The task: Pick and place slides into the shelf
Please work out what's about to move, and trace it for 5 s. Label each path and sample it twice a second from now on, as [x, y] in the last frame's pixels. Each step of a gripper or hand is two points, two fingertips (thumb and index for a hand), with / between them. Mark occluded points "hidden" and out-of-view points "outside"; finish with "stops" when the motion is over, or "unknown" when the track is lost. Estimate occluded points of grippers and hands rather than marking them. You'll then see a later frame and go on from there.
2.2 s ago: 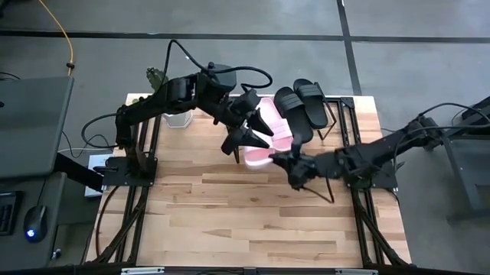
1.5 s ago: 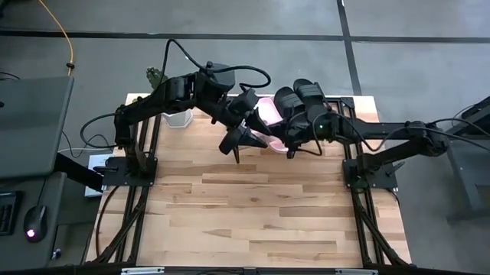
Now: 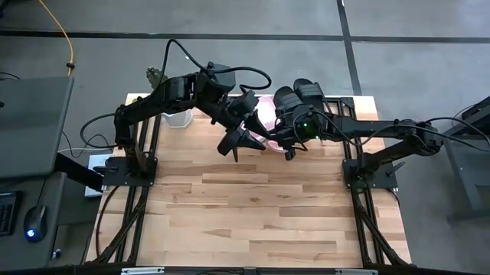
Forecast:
pink slide sandal: [253, 123] [253, 125] [253, 129] [252, 134] [250, 136] [250, 137] [250, 137] [250, 136] [248, 133] [247, 129] [246, 127]
robot's right gripper: [263, 135]/[263, 135] [264, 140]/[263, 136] [264, 146]/[262, 137] [266, 152]/[263, 139] [262, 153]/[260, 140] [261, 156]/[261, 155] [257, 154]/[257, 154] [255, 150]/[255, 150] [252, 147]/[252, 147] [251, 144]/[251, 144] [251, 140]/[251, 140]

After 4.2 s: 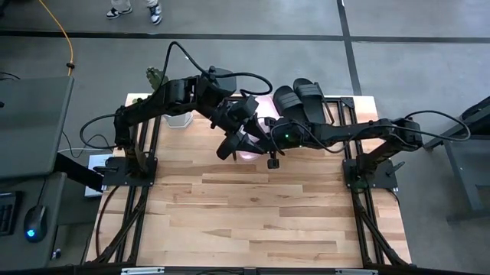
robot's left gripper: [268, 142]/[264, 153] [268, 142]/[264, 153] [268, 142]/[263, 154] [267, 142]/[263, 153] [260, 129]/[257, 142] [239, 120]/[236, 134] [229, 113]/[226, 128] [208, 102]/[206, 117] [177, 96]/[176, 97] [169, 87]/[169, 88] [138, 82]/[138, 82]
robot's right gripper: [251, 145]/[251, 145] [251, 142]/[251, 142] [251, 139]/[251, 139] [250, 142]/[250, 142] [252, 136]/[252, 136] [263, 131]/[263, 131] [290, 134]/[290, 134] [311, 131]/[311, 131] [333, 116]/[333, 116] [349, 100]/[349, 100] [371, 86]/[371, 86]

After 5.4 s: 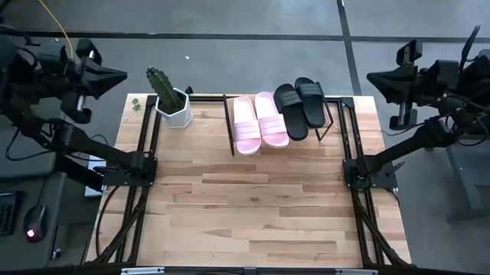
robot's left gripper: [132, 77]/[132, 77] [159, 62]/[159, 62] [174, 56]/[174, 56] [176, 48]/[176, 48] [171, 53]/[171, 53] [162, 66]/[162, 66] [151, 76]/[151, 76] [156, 85]/[156, 85] [156, 102]/[156, 102] [159, 113]/[159, 113] [164, 124]/[164, 124]
robot's right gripper: [365, 79]/[365, 79] [378, 70]/[378, 70] [363, 64]/[363, 64] [355, 62]/[355, 62] [341, 58]/[341, 58] [353, 69]/[353, 69] [380, 87]/[380, 87] [374, 99]/[374, 99] [364, 113]/[364, 113] [350, 123]/[350, 123] [334, 135]/[334, 135]

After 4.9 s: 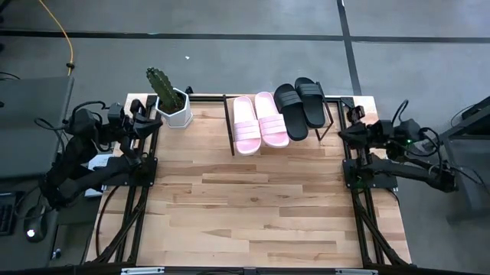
robot's left gripper: [163, 122]/[163, 122] [177, 130]/[177, 130] [180, 132]/[180, 132] [180, 132]/[180, 132] [189, 130]/[189, 130] [191, 139]/[191, 139] [193, 143]/[193, 143] stops
robot's right gripper: [337, 132]/[337, 132] [315, 146]/[315, 146] [308, 152]/[308, 152] [306, 153]/[306, 153] [295, 152]/[295, 152] [294, 153]/[294, 153] [300, 152]/[300, 152] [313, 150]/[313, 150] [315, 151]/[315, 151] stops

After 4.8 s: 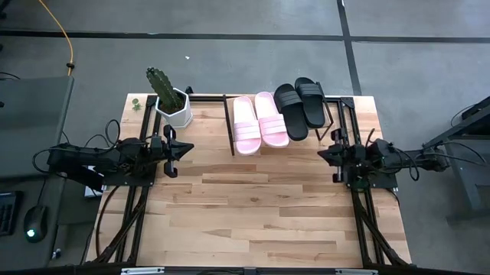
robot's left gripper: [194, 146]/[194, 146] [196, 148]/[196, 148] [198, 153]/[198, 153] [198, 155]/[198, 155] [198, 160]/[198, 160] stops
robot's right gripper: [316, 153]/[316, 153] [315, 155]/[315, 155] [309, 159]/[309, 159] [305, 164]/[305, 164] stops

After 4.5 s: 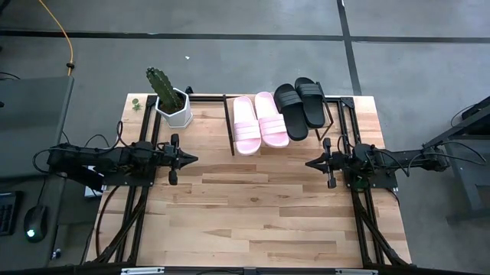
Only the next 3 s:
human hand: outside outside outside outside [2, 246]/[16, 231] [11, 231]/[24, 212] [14, 231]/[27, 212]

